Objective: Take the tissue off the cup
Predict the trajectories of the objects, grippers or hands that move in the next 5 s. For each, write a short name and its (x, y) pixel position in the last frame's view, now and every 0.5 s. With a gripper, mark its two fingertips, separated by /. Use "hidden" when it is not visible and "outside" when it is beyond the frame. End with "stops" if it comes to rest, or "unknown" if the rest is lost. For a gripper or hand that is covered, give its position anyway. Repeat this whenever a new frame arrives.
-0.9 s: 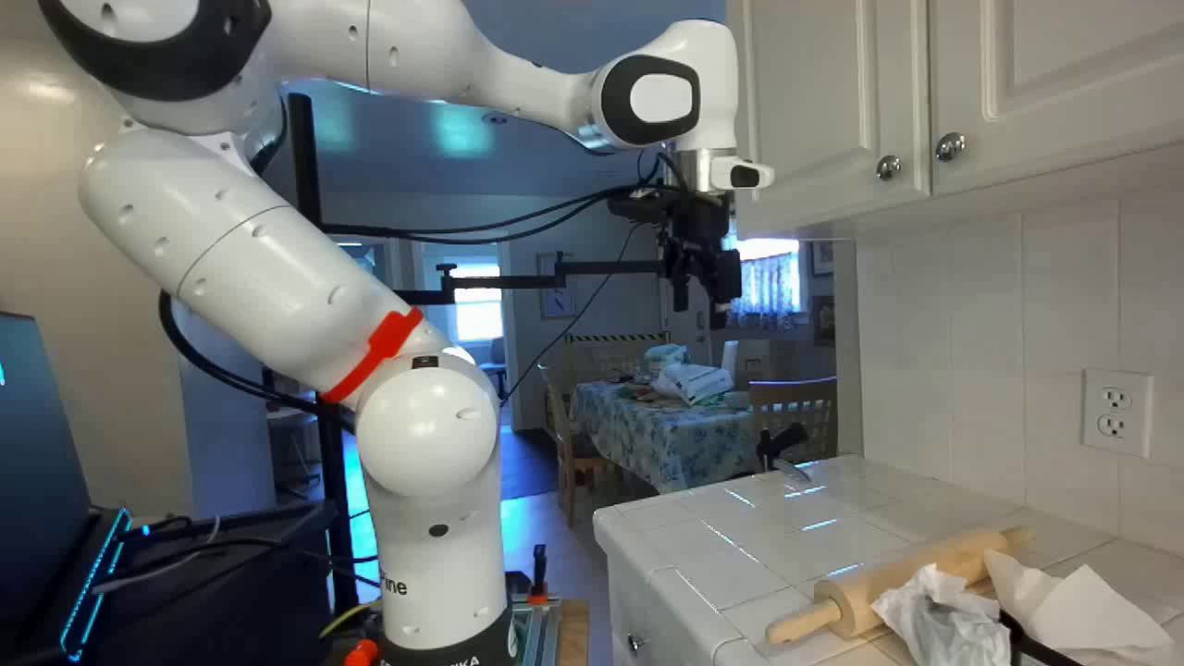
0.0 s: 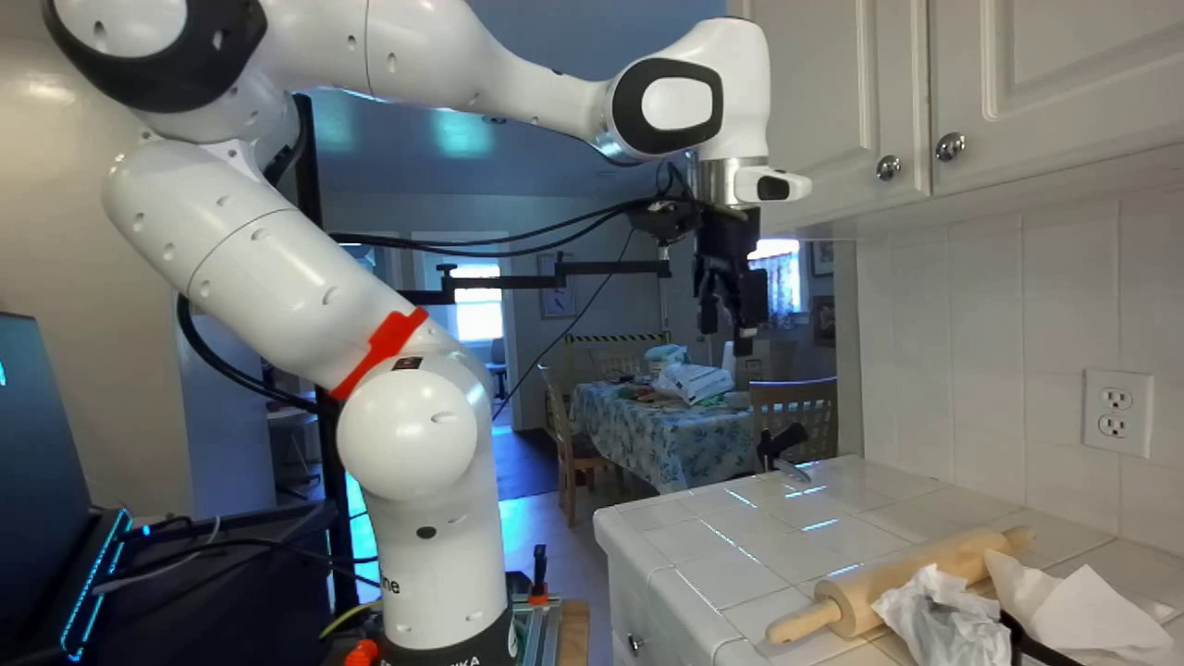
gripper: (743, 352)/(711, 332) (796, 439)/(779, 400) (830, 500)/(833, 457) (831, 496)/(834, 454) (898, 507)/(900, 469) (942, 524)/(945, 492) (942, 558)/(951, 525) (943, 588)/(960, 557) (944, 596)/(964, 567) (963, 613)/(976, 593) (986, 602)/(987, 600)

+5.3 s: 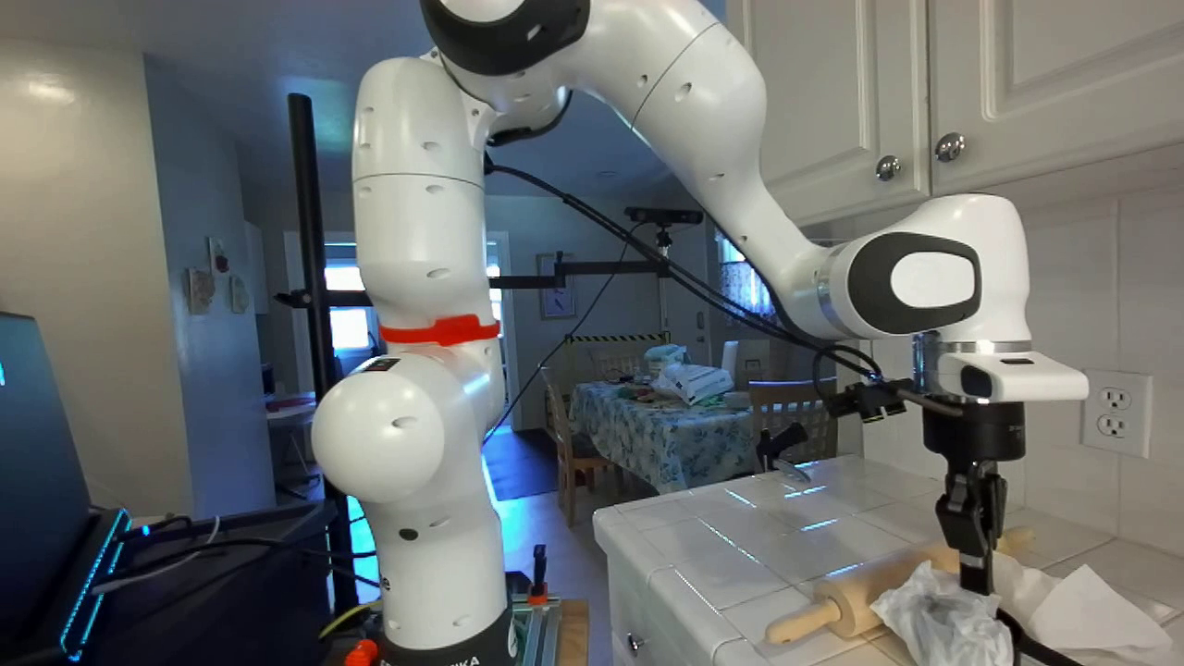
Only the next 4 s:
crumpled white tissue: (944, 622) (913, 629) (882, 637) (865, 647) (876, 658) stops
gripper: (980, 591)/(980, 591) (896, 584)/(896, 584) (804, 607)/(804, 607) (813, 628)/(813, 628) outside outside outside (989, 617)/(1081, 596) (1031, 512)/(1091, 453)

